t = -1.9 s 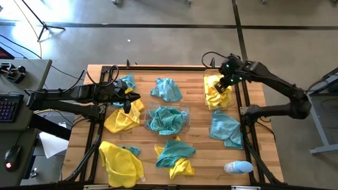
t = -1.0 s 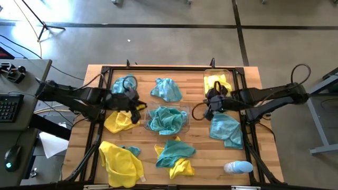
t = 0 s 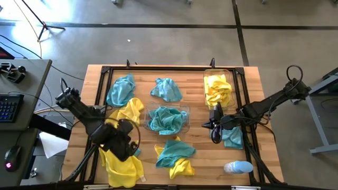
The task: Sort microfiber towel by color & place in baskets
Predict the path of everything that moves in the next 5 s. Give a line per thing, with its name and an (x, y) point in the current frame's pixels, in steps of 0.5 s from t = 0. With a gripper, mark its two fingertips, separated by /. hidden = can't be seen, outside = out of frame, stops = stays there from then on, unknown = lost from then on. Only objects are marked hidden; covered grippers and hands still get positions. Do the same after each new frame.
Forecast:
yellow microfiber towel: (121, 165) (121, 165) (122, 165) (122, 164) (123, 164) (126, 165) (128, 166) (127, 164) (125, 161) (123, 156) (129, 128)
robot's left gripper: (127, 139)/(128, 140) (122, 160)/(126, 164) (123, 172)/(125, 176) (125, 177)/(126, 179) (123, 178)/(123, 178) (124, 159)/(124, 159) (125, 156)/(125, 156) (129, 171)/(131, 176) (122, 179)/(122, 179) (114, 152)/(114, 152) (127, 111)/(127, 111)
robot's right gripper: (202, 126)/(202, 126) (202, 127)/(202, 127) (202, 128)/(202, 128) (202, 128)/(202, 128) (202, 127)/(202, 127) (202, 127)/(202, 127) (201, 124)/(201, 124) (201, 124)/(201, 124) (201, 124)/(201, 124) (201, 124)/(201, 124) (190, 114)/(191, 112)

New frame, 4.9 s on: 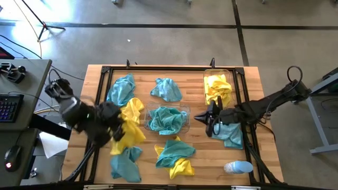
yellow microfiber towel: (126, 136) (143, 99) (154, 93) (170, 87) (191, 81) (213, 76) (214, 82) (216, 86) stops
robot's left gripper: (125, 119)/(125, 119) (140, 87)/(140, 87) (156, 80)/(156, 80) (152, 74)/(152, 75) (148, 74)/(148, 79) (146, 83)/(147, 87) stops
robot's right gripper: (194, 118)/(194, 117) (169, 97)/(172, 90) (150, 89)/(152, 81) (160, 83)/(161, 83) (191, 72)/(191, 72) (222, 69)/(222, 69) (215, 83)/(215, 83) (216, 89)/(216, 89) (214, 94)/(216, 93) (214, 87)/(219, 85) (215, 79)/(220, 77)

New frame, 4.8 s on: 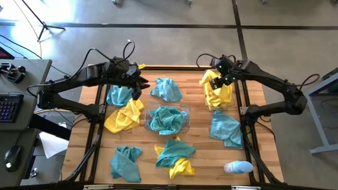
robot's right gripper: (215, 84)/(221, 82) (216, 81)/(218, 81) (216, 91)/(216, 91) (218, 85)/(218, 85) (217, 79)/(219, 77) (215, 90)/(215, 90) (217, 93)/(217, 93) (221, 87)/(221, 87) (222, 87)/(222, 87) (217, 92)/(217, 92) (215, 95)/(215, 95)

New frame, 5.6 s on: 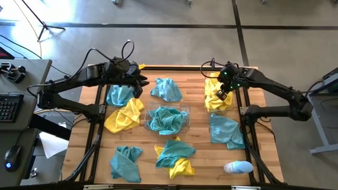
blue microfiber towel: (121, 91) (121, 91) (121, 91) (121, 91) (121, 91) (121, 91) (121, 90) (121, 88) (142, 89) (164, 102) (170, 112)
robot's left gripper: (147, 79)/(149, 83) (147, 79)/(149, 83) (143, 83)/(144, 87) (136, 85)/(138, 88) (125, 83)/(128, 84) (122, 87)/(126, 88) (124, 90)/(127, 92) (125, 83)/(125, 83) (140, 83)/(140, 83) (168, 101)/(168, 101) (170, 117)/(170, 117)
robot's right gripper: (220, 89)/(220, 89) (219, 88)/(219, 88) (203, 86)/(203, 86) (194, 94)/(194, 94) (189, 99)/(189, 99) (188, 99)/(188, 99) (188, 102)/(188, 102) (193, 106)/(193, 106) (202, 109)/(202, 109) (206, 109)/(206, 109) (206, 111)/(206, 111)

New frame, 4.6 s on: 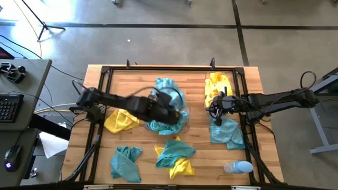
blue microfiber towel: (169, 106) (170, 113) (170, 117) (168, 115) stops
robot's left gripper: (171, 105)/(171, 105) (169, 120)/(169, 120) (168, 124)/(168, 124) (168, 119)/(172, 120) (168, 118)/(173, 120) (168, 117)/(173, 119) (168, 119)/(173, 121) (168, 118)/(173, 120) (166, 112)/(172, 113) stops

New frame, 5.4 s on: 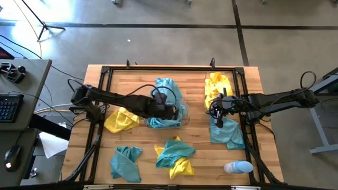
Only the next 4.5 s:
blue microfiber towel: (167, 90) (167, 90) (167, 90) (167, 90) (167, 90) (167, 90) (167, 91) (170, 90) (178, 84) (184, 90)
robot's left gripper: (167, 108)/(172, 109) (166, 105)/(170, 109) (164, 98)/(166, 103) (146, 87)/(148, 92) (135, 92)/(137, 97) (134, 94)/(135, 99) stops
robot's right gripper: (206, 113)/(206, 113) (204, 111)/(204, 111) (199, 97)/(199, 97) (185, 86)/(185, 86) (171, 79)/(171, 79) (165, 86)/(170, 83) (165, 91)/(171, 88) (169, 92)/(170, 91) (174, 80)/(174, 80) (191, 83)/(191, 83)

